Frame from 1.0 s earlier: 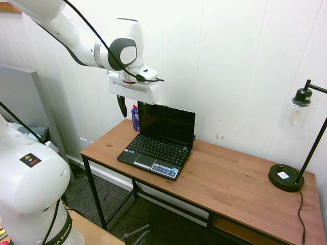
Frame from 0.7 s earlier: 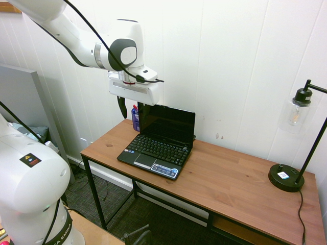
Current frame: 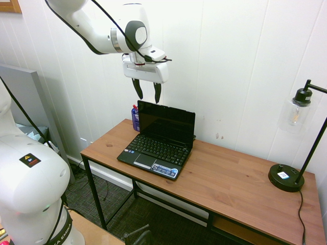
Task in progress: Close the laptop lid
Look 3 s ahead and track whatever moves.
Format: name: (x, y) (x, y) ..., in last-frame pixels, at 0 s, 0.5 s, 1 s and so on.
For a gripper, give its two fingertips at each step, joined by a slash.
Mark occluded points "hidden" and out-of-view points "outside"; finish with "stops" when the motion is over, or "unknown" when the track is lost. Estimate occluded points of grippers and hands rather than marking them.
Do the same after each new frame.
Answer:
black laptop: (159, 141) (159, 141) (159, 141) (159, 141) (159, 141) (157, 147) (155, 152)
robot gripper: (142, 99)/(156, 103) (157, 100)/(171, 104) (165, 107)/(177, 112) (164, 110)/(171, 112) (165, 113)/(167, 114) (159, 128)/(162, 129) (154, 143)/(157, 144)

